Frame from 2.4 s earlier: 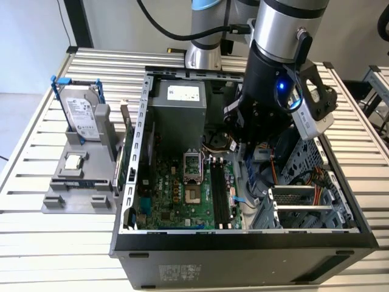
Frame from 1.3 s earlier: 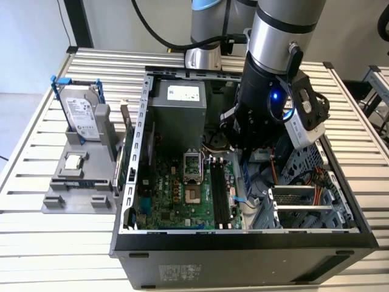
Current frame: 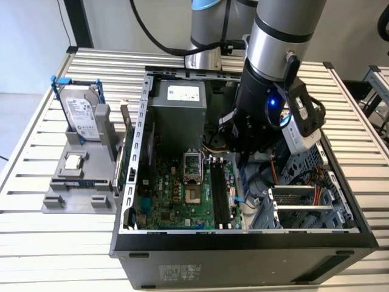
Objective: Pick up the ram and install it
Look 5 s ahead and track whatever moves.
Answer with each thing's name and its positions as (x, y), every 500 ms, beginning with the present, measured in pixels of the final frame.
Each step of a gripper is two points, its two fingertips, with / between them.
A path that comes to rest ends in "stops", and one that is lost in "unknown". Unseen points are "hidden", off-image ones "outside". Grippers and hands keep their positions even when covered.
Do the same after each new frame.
RAM stick: (243, 175) (242, 177) (241, 179) (240, 182) (239, 184) (239, 184) (238, 185) (237, 187) (236, 189) (235, 190) (233, 190)
gripper: (211, 133)/(211, 133) (210, 135)/(210, 135) (209, 138)/(209, 138) (208, 139)/(208, 139) (208, 141)/(208, 141) (208, 141)/(208, 141) (207, 142)/(207, 142) (207, 144)/(207, 144) (206, 147)/(206, 147) (205, 149)/(205, 149) (203, 148)/(203, 148)

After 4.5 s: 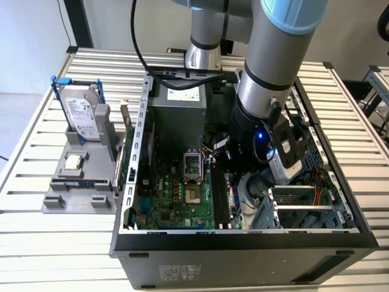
RAM stick: (235, 190) (233, 190) (232, 189) (231, 190) (230, 191) (230, 192) stops
gripper: (205, 149)/(205, 149) (203, 148)/(203, 148) (201, 149)/(201, 149) (199, 152)/(199, 152) (199, 152)/(199, 152) (198, 153)/(198, 153) stops

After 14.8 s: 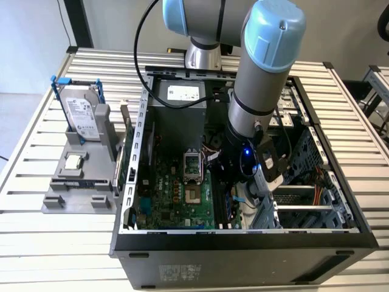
gripper: (196, 158)/(196, 158) (196, 158)/(196, 158) (196, 158)/(196, 158) (211, 149)/(182, 160) (213, 144)/(183, 155) (215, 138)/(185, 149) (216, 136)/(185, 147) (200, 145)/(200, 145) stops

